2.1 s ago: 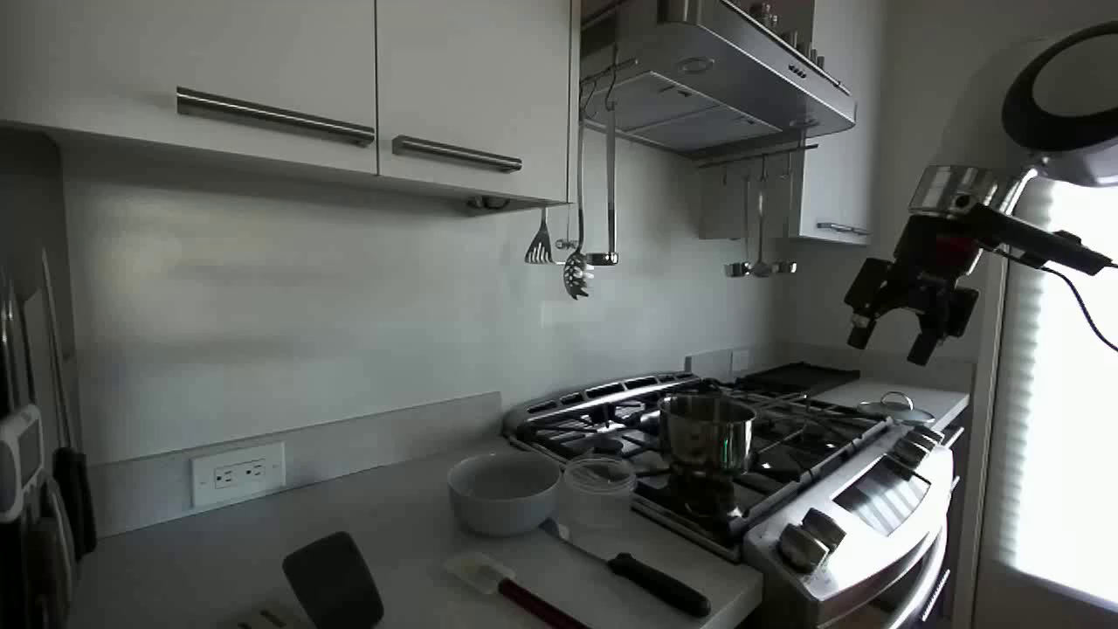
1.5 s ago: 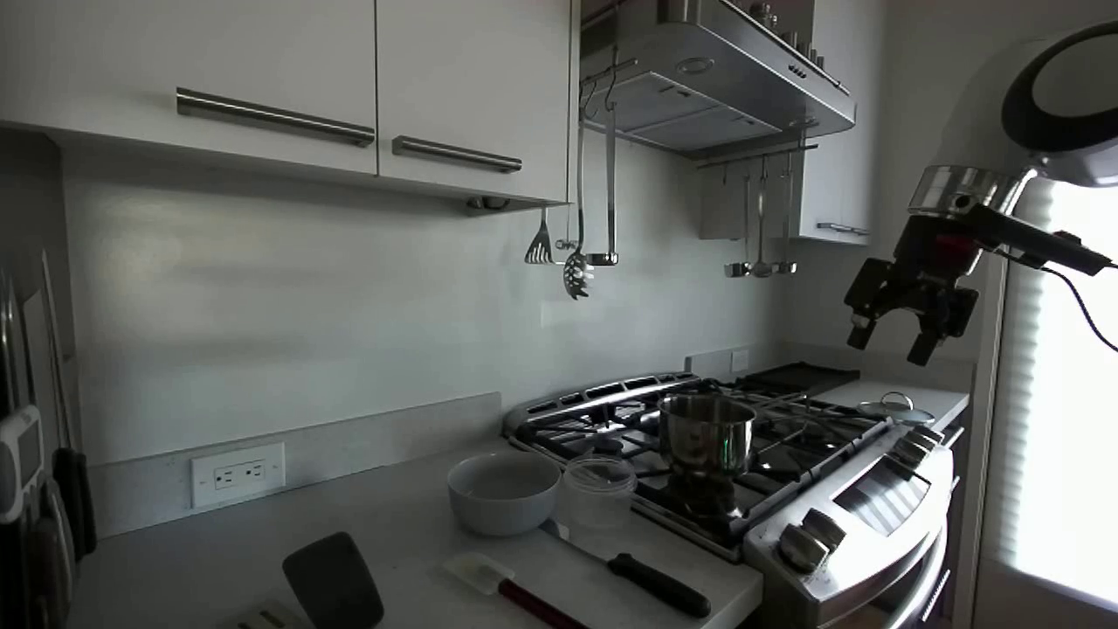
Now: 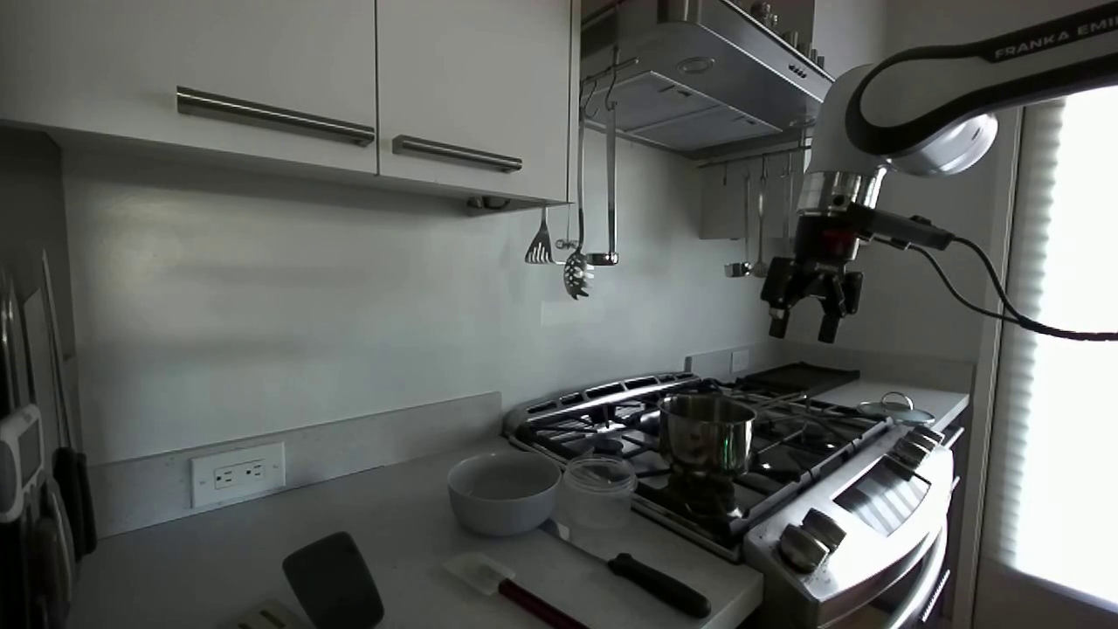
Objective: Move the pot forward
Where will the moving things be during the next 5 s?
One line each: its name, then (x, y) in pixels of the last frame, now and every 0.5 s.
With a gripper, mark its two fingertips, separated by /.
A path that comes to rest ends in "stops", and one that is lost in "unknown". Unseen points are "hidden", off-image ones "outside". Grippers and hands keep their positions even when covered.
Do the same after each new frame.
gripper: (823, 342)/(778, 337) (824, 342)/(778, 337) (835, 348)/(790, 349) (834, 383)/(795, 392) (815, 399)/(769, 405) (793, 408)/(744, 410) (775, 417)/(727, 417) (774, 417)/(726, 417) (764, 429)/(733, 429) (751, 430)/(747, 430) (750, 430)/(748, 430)

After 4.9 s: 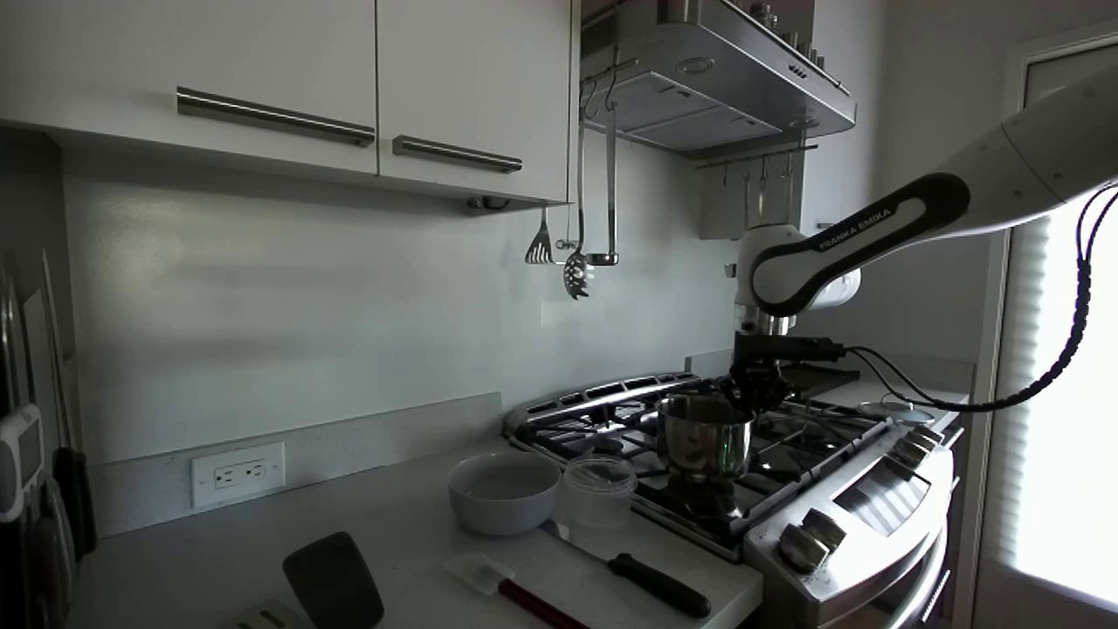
stainless steel pot: (706, 435) (704, 426) (689, 415) (668, 410) (663, 410) (654, 405) (642, 402) stops
gripper: (750, 430)/(748, 430) (750, 425)/(747, 425) (732, 410)/(729, 410) (704, 402)/(702, 402) (703, 404)/(701, 404) (691, 397)/(689, 397) (679, 398)/(677, 397) (673, 399)/(671, 399) (669, 393)/(660, 393) (672, 379)/(645, 378) (679, 356)/(647, 355)

